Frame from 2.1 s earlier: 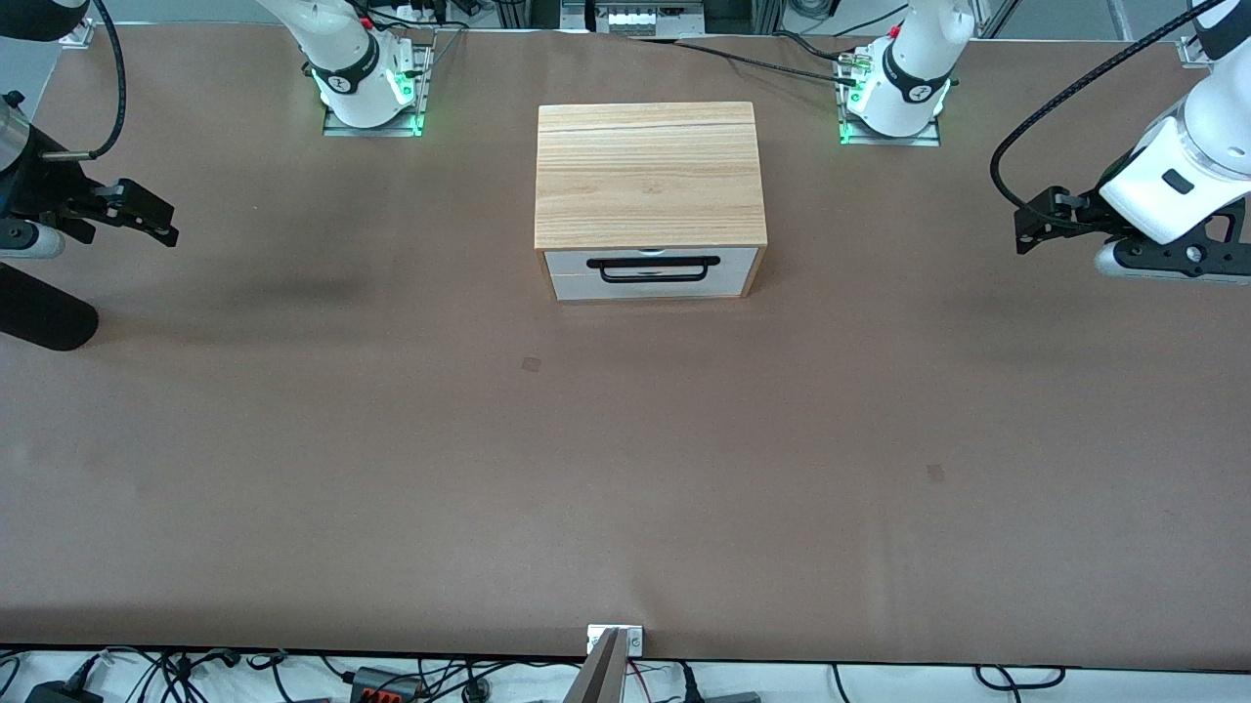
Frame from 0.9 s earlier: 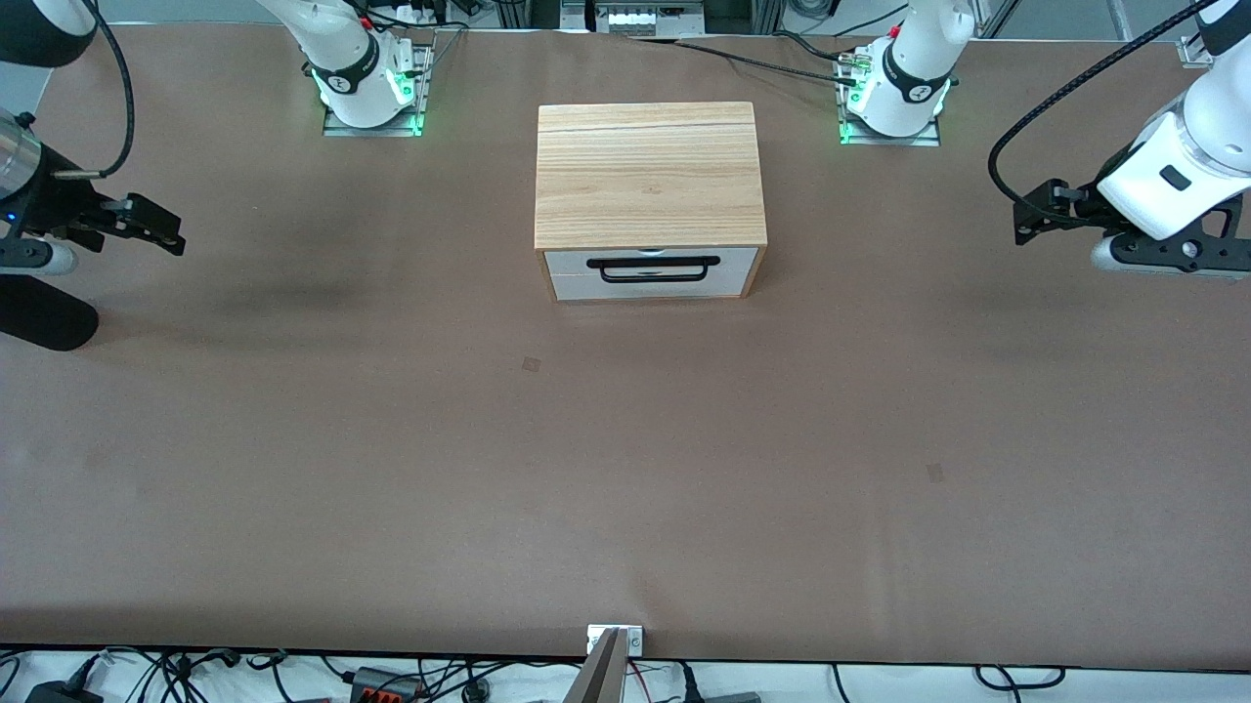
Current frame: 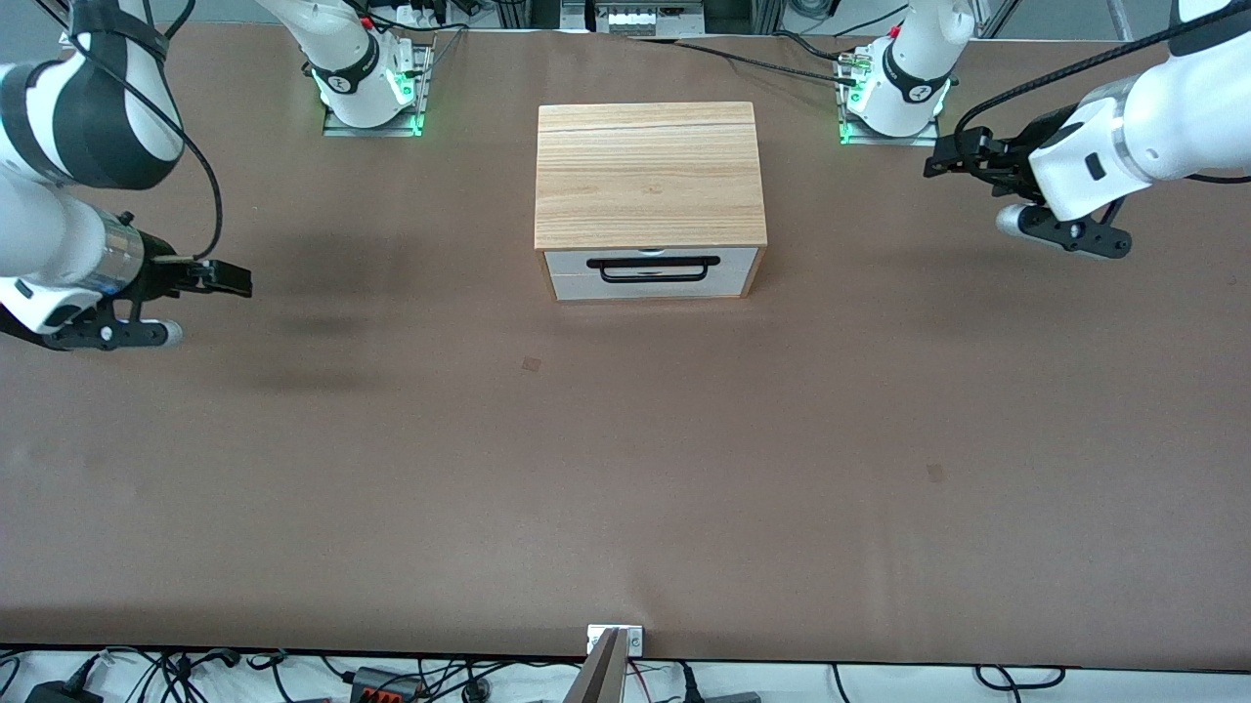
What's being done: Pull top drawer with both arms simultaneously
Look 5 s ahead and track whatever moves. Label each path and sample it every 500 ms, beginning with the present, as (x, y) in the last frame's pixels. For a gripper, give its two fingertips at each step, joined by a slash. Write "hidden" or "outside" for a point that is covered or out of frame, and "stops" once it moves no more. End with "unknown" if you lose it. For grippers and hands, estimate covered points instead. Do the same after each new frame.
robot's left gripper: (929, 170)/(991, 189) (904, 150)/(963, 171) (825, 179)/(867, 205) (766, 238)/(796, 265) (725, 261)/(734, 289) (681, 269)/(682, 298) (675, 267)/(676, 291) (677, 266)/(676, 285) (683, 264)/(681, 276) stops
robot's right gripper: (178, 290)/(244, 290) (265, 332)/(325, 324) (368, 346)/(414, 341) (435, 347)/(468, 335) (486, 338)/(501, 314) (539, 323)/(544, 295) (564, 310)/(563, 282) (595, 289)/(593, 261) (616, 282)/(613, 254) (619, 285)/(616, 259) (619, 291)/(616, 264)

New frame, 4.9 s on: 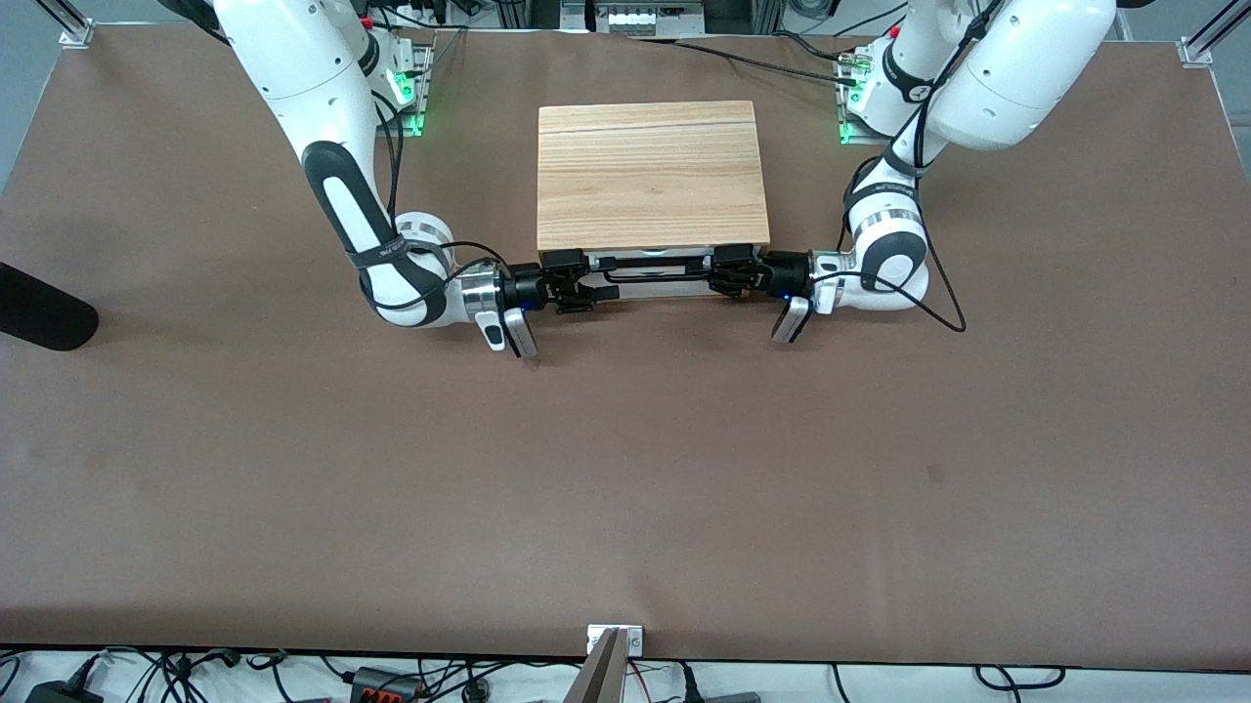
wooden drawer with white front and black handle: (651, 201) (651, 201) (651, 201) (651, 205) (651, 211) (652, 236) (654, 258) stops
robot's left gripper: (685, 267)/(684, 271) (685, 267)/(684, 271) (685, 268)/(684, 271) (685, 268)/(684, 271) (686, 277)/(685, 280) (685, 306)/(684, 309) (687, 332)/(686, 334) (691, 332)/(688, 341) (706, 329)/(696, 353) (724, 327)/(721, 341) (769, 316)/(787, 327)
robot's right gripper: (620, 290)/(617, 263) (620, 289)/(618, 262) (627, 280)/(627, 271) (627, 278)/(627, 272) (629, 288)/(629, 282) (629, 316)/(629, 310) (630, 342)/(629, 336) (623, 359)/(623, 345) (613, 372)/(612, 341) (609, 380)/(610, 349) (557, 398)/(571, 369)

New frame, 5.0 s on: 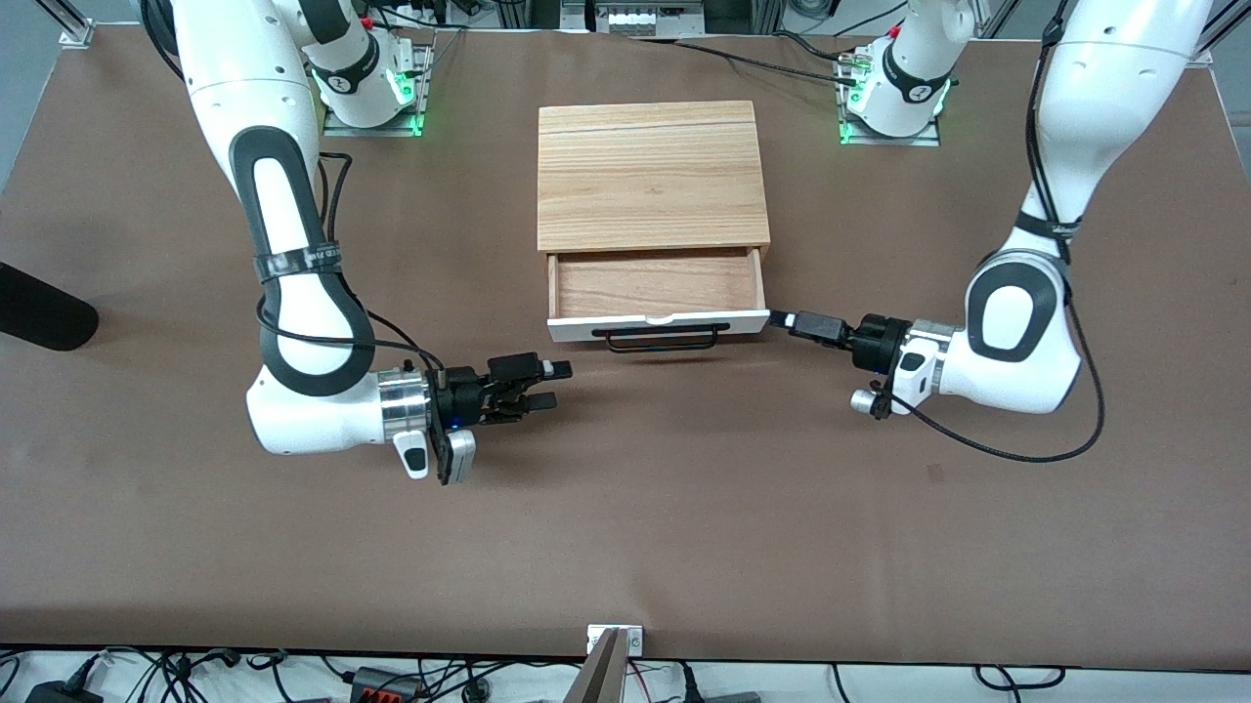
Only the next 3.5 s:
robot's left gripper: (769, 316)/(787, 327) (857, 299)/(900, 315) (961, 284)/(1030, 299) (1007, 260)/(1091, 261) (1029, 263)/(1103, 258) (1039, 255)/(1116, 261) (1036, 252)/(1113, 260) (1040, 241)/(1119, 249)
robot's right gripper: (556, 398)/(571, 369) (455, 390)/(485, 372) (355, 367)/(397, 363) (248, 367)/(303, 369) (97, 354)/(173, 357) (19, 307)/(96, 317) (42, 300)/(118, 309) (70, 266)/(145, 273)

